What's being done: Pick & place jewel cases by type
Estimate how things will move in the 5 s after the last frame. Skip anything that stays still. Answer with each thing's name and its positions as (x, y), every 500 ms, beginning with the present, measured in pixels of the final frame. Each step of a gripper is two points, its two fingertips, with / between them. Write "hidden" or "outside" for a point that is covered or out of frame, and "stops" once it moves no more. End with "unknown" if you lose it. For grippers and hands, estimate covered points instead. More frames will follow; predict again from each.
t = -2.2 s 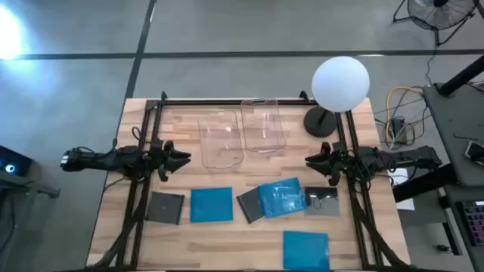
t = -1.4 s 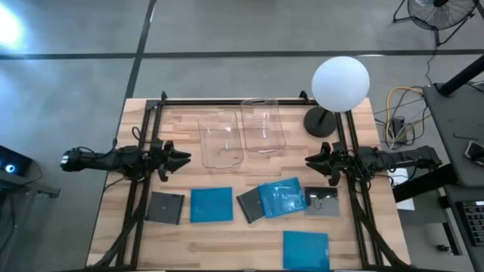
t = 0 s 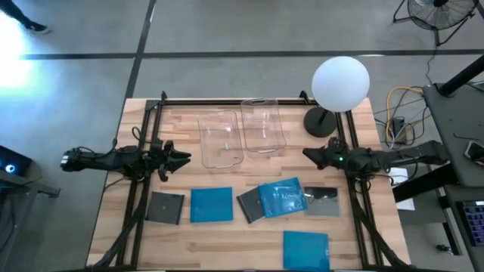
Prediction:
blue jewel case: (282, 197) (282, 197) (282, 197) (282, 197) (282, 198) (282, 199) (280, 199) (280, 199) (280, 200) (281, 198) (278, 188)
clear plastic bin: (221, 140) (221, 140) (221, 140) (221, 140) (221, 140) (221, 138) (222, 133) stops
robot's left gripper: (190, 156)/(190, 160) (188, 152)/(187, 153) (189, 151)/(187, 150) (196, 159)/(194, 159) (218, 175)/(219, 179) (244, 188)/(246, 193) (223, 168)/(227, 172) (231, 168)/(235, 171) (253, 195)/(256, 200) (269, 203)/(272, 207) (263, 191)/(266, 196)
robot's right gripper: (302, 150)/(302, 152) (305, 178)/(309, 177) (299, 185)/(308, 181) (297, 187)/(305, 184) (294, 193)/(301, 187) (293, 193)/(299, 188) (290, 191)/(296, 186) (290, 190)/(295, 185) (294, 193)/(299, 190) (291, 193)/(297, 189) (291, 195)/(294, 193)

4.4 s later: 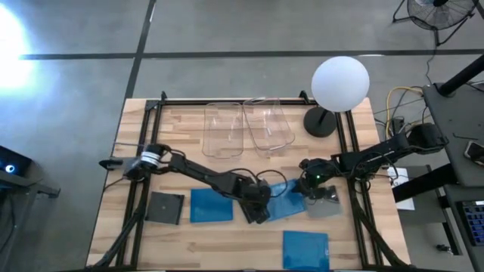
blue jewel case: (282, 200) (279, 190) (275, 180) (287, 125) (278, 114) (272, 130) (271, 141) stops
clear plastic bin: (268, 125) (268, 125) (268, 125) (268, 125) (268, 125) (268, 125) (270, 131) (273, 139) stops
robot's left gripper: (265, 202)/(268, 207) (267, 197)/(270, 202) (253, 169)/(257, 174) (216, 135)/(221, 138) (191, 128)/(196, 131) (178, 121)/(183, 125) (178, 122)/(183, 126) (188, 143)/(191, 148) (187, 168)/(191, 171) (196, 179)/(200, 182) (199, 180)/(204, 183)
robot's right gripper: (292, 193)/(297, 190) (291, 196)/(295, 193) (291, 177)/(291, 177) (304, 124)/(304, 124) (287, 123)/(287, 124) (277, 130)/(279, 133) (263, 144)/(273, 145) (267, 173)/(275, 167) (286, 200)/(287, 189) (269, 182)/(268, 172) (266, 182)/(264, 171)

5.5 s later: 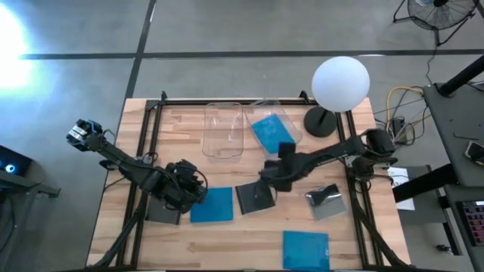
blue jewel case: (272, 134) (272, 131) (271, 131) (268, 135) (264, 139) stops
clear plastic bin: (272, 127) (272, 125) (271, 125) (268, 128) (265, 132) stops
robot's left gripper: (199, 178)/(203, 182) (199, 178)/(203, 182) (199, 176)/(204, 180) (191, 173)/(195, 176) (184, 168)/(189, 171) (185, 167)/(189, 172) (185, 194)/(187, 200) (183, 215)/(186, 220) (195, 201)/(199, 202) (200, 185)/(203, 189) (196, 188)/(198, 193)
robot's right gripper: (279, 168)/(281, 158) (252, 151)/(254, 140) (270, 155)/(272, 144) (263, 160)/(266, 151) (242, 151)/(247, 142) (261, 156)/(267, 147) (270, 216)/(274, 207) (269, 205)/(277, 200) (259, 202)/(262, 192) (258, 216)/(264, 210) (227, 226)/(234, 227)

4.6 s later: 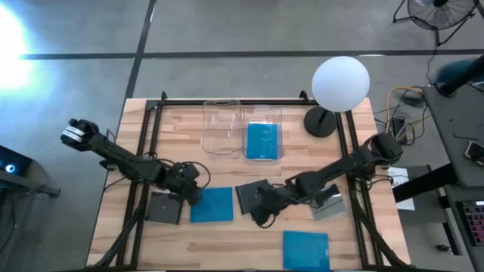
blue jewel case: (211, 205) (213, 206) (216, 208) (217, 210) (221, 216) (217, 216) (215, 215) (214, 211) (216, 212) (220, 216) (228, 221)
robot's left gripper: (199, 185)/(202, 189) (198, 190)/(199, 195) (197, 201)/(197, 206) (200, 196)/(202, 200) (207, 210)/(208, 213) (207, 217)/(207, 221) (203, 207)/(205, 210) (198, 194)/(200, 198) (198, 206)/(201, 209) (204, 216)/(206, 219) (215, 222)/(214, 225)
robot's right gripper: (252, 220)/(259, 215) (223, 229)/(230, 229) (225, 218)/(235, 218) (226, 228)/(236, 227) (226, 228)/(235, 227) (228, 231)/(238, 229) (228, 231)/(237, 229) (227, 231)/(236, 228) (223, 228)/(232, 226) (226, 232)/(234, 229) (233, 242)/(241, 236)

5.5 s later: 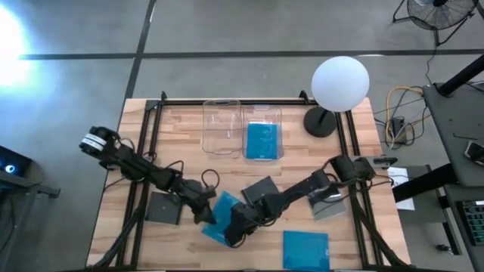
blue jewel case: (227, 219) (225, 207) (243, 152) (259, 131) (262, 134) (262, 141) stops
blue jewel case: (306, 252) (306, 252) (306, 252) (306, 252) (306, 252) (306, 251) (306, 251) (263, 232) (252, 227) (245, 226) (238, 224)
robot's left gripper: (217, 221)/(217, 224) (215, 212)/(215, 212) (235, 157)/(235, 157) (256, 135)/(257, 135) (250, 134)/(254, 135) (229, 162)/(232, 168) (202, 180)/(206, 186) (191, 181)/(194, 187) (192, 186)/(195, 192) (205, 216)/(208, 222) (206, 221)/(209, 226)
robot's right gripper: (231, 238)/(239, 233) (247, 233)/(256, 227) (273, 218)/(282, 214) (277, 216)/(286, 212) (280, 217)/(289, 212) (302, 244)/(310, 235) (296, 262)/(300, 251) (253, 239)/(257, 229) (251, 227)/(258, 220) (268, 239)/(276, 234) (254, 234)/(261, 232)

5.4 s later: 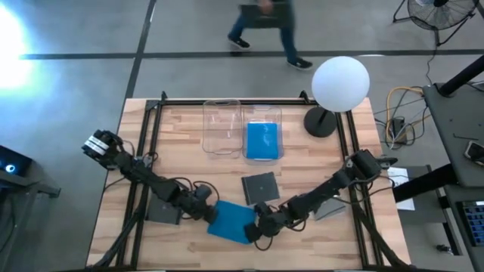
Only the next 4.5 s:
blue jewel case: (233, 222) (233, 223) (235, 225) (237, 225) (229, 218) (224, 220) (221, 224) (218, 228) stops
robot's left gripper: (212, 214)/(217, 216) (209, 215)/(213, 217) (219, 218)/(223, 220) (223, 217)/(224, 220) (220, 204)/(223, 208) (221, 184)/(225, 189) (214, 199)/(217, 204) (196, 213)/(199, 218) (205, 195)/(208, 200) (204, 202)/(207, 208)
robot's right gripper: (245, 235)/(253, 233) (247, 237)/(254, 234) (245, 241)/(252, 238) (250, 246)/(256, 240) (245, 241)/(251, 235) (240, 250)/(247, 244) (234, 248)/(241, 244) (239, 231)/(248, 229) (229, 245)/(238, 244) (216, 249)/(225, 248)

